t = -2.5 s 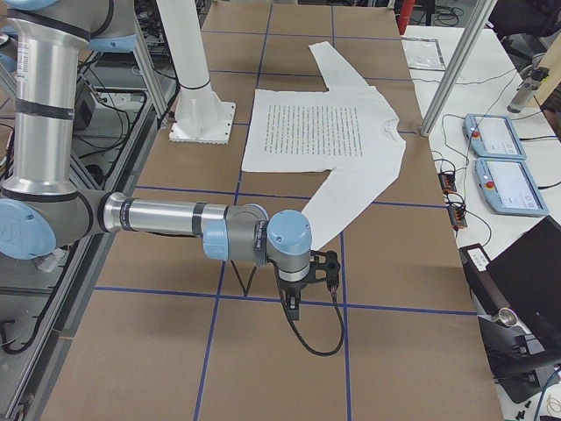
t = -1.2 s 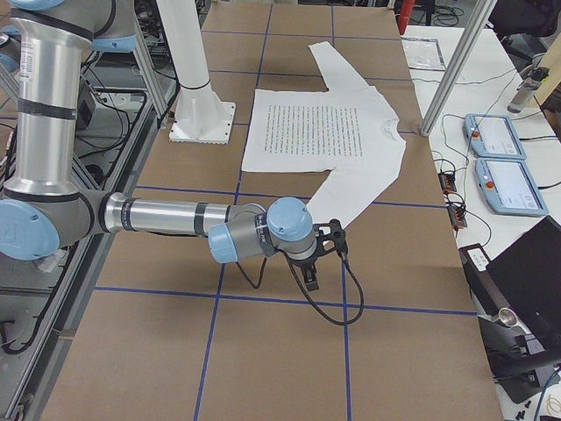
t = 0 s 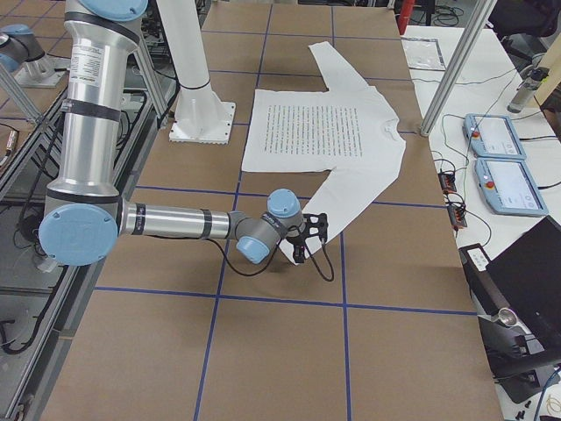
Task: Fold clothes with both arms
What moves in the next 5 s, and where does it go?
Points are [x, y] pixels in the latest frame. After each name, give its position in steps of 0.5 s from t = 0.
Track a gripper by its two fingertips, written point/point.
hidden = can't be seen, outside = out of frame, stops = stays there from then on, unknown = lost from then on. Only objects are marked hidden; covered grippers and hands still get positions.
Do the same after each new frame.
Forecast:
white long-sleeve printed shirt: [330, 145] [330, 145] [330, 145] [330, 145] [330, 145] [330, 145] [330, 143] [330, 139] [330, 136] [330, 132] [329, 129]
robot's right gripper: [304, 237]/[303, 258] [300, 245]/[299, 266] [299, 250]/[297, 269] [298, 252]/[296, 269] [298, 253]/[297, 266] [298, 256]/[297, 259] [302, 237]/[302, 237] [320, 188]/[320, 188] [342, 137]/[342, 138] [364, 101]/[364, 101] [364, 91]/[364, 91]

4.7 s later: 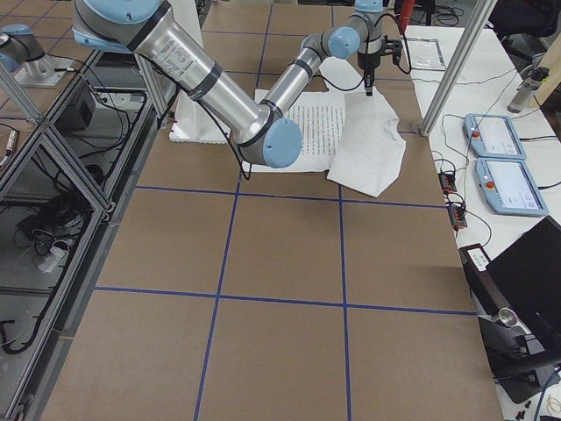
robot's left gripper: outside outside outside outside outside outside outside [324, 4]/[319, 11] [318, 23]/[314, 29] [313, 37]/[309, 44] [314, 40]/[310, 46]
robot's right gripper: [369, 95]/[369, 95] [358, 92]/[358, 92] [346, 91]/[346, 91] [346, 89]/[346, 89] [347, 80]/[347, 88] [349, 74]/[349, 86] [357, 83]/[359, 96] [355, 119]/[361, 135] [346, 138]/[354, 155] stops

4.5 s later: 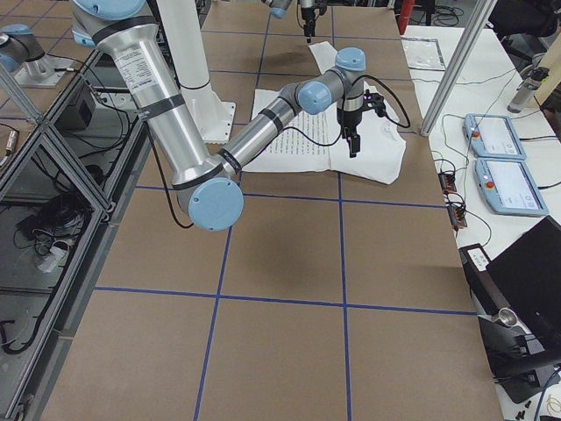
robot's left gripper: [313, 38]/[309, 44] [314, 40]/[310, 46] [313, 42]/[309, 48] [312, 44]/[309, 50] [312, 45]/[309, 50] [311, 46]/[309, 50] [311, 46]/[308, 50] [310, 47]/[309, 49] [311, 47]/[310, 47] [319, 40]/[319, 40] [342, 34]/[342, 34]

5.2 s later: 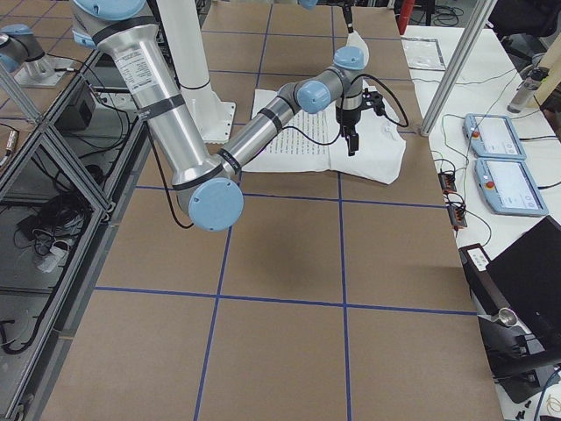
robot's left gripper: [350, 35]/[350, 35] [342, 61]/[342, 61] [326, 94]/[326, 94] [321, 113]/[322, 114] [317, 115]/[317, 120] [325, 83]/[322, 90] [344, 49]/[339, 57] [350, 33]/[343, 40] stops
robot's right gripper: [344, 138]/[351, 155] [344, 137]/[351, 155] [344, 137]/[351, 155] [344, 138]/[350, 155] [341, 135]/[347, 153] [340, 125]/[344, 142] [342, 108]/[343, 122] [340, 101]/[340, 112] [329, 108]/[329, 117] [324, 113]/[325, 121] [324, 119]/[325, 123]

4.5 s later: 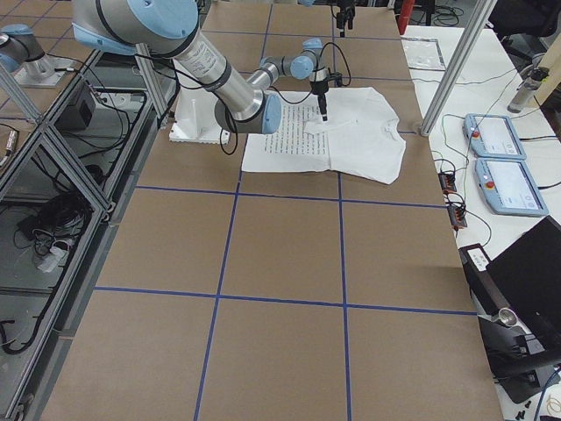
robot's left gripper: [350, 31]/[342, 38] [350, 31]/[342, 38] [350, 31]/[342, 38] [349, 31]/[342, 39] [349, 31]/[342, 38] [337, 36]/[333, 43] [317, 49]/[314, 55] [296, 60]/[294, 66] [272, 74]/[271, 80] [266, 81]/[265, 89] [264, 86]/[263, 93]
robot's right gripper: [324, 113]/[325, 121] [324, 119]/[325, 123] [332, 124]/[333, 124] [346, 136]/[349, 137] [351, 138]/[362, 142] [341, 122]/[349, 133] [314, 129]/[318, 144] [285, 133]/[286, 149] [265, 139]/[265, 155] [260, 143]/[260, 159] [260, 143]/[260, 160]

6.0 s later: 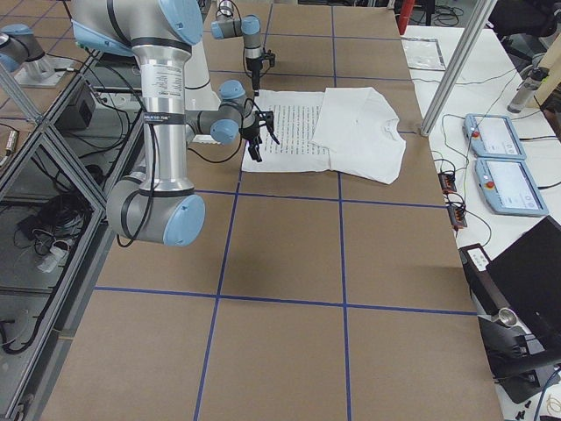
white long-sleeve printed shirt: [325, 133] [325, 133] [324, 133] [324, 132] [324, 132] [324, 132] [324, 132] [324, 132] [318, 128] [311, 124] [307, 121]
robot's left gripper: [258, 90]/[257, 97] [257, 94]/[257, 96] [256, 92]/[256, 92] [255, 88]/[255, 89] [255, 87]/[255, 88] [254, 87]/[254, 87] [254, 87]/[254, 87] [254, 87]/[254, 87] [253, 85]/[253, 86] [243, 60]/[243, 60] [258, 49]/[258, 49]
robot's right gripper: [260, 144]/[260, 161] [261, 144]/[260, 161] [260, 146]/[258, 162] [253, 146]/[250, 163] [250, 155]/[247, 168] [249, 161]/[247, 173] [247, 162]/[245, 173] [246, 165]/[245, 170] [245, 165]/[245, 165] [236, 138]/[236, 139] [252, 115]/[252, 116]

